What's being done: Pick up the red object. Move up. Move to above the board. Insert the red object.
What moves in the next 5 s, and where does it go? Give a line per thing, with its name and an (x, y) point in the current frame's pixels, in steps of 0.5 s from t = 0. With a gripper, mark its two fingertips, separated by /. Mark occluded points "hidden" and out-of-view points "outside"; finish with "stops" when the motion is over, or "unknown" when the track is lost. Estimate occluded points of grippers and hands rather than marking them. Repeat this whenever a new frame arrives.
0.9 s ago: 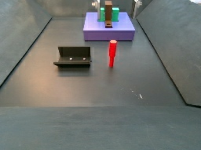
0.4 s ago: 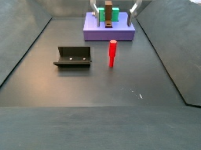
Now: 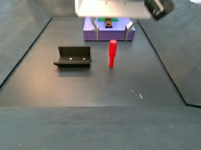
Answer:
red hexagonal peg: (112, 53) (112, 53) (112, 53) (112, 53) (111, 53) (110, 53) (109, 53) (110, 49) (111, 25) (113, 1) hidden
gripper: (98, 38)/(123, 39) (98, 51)/(122, 52) (98, 52)/(122, 53) (98, 50)/(122, 52) (105, 51)/(116, 52) (104, 51)/(115, 51) (104, 50)/(115, 51) (102, 49)/(113, 50) (103, 22)/(116, 23) outside outside

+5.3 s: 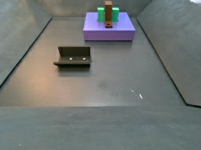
red hexagonal peg: hidden hidden hidden (114, 3) (112, 8) (111, 11) (110, 12) (109, 14) (109, 17) (109, 19) (108, 22)
gripper: outside outside outside outside (107, 6)/(115, 7) (105, 8)/(113, 9) (105, 8)/(113, 10) (104, 11)/(112, 12) (104, 13)/(112, 15) (105, 16)/(112, 17) (104, 18)/(111, 19)

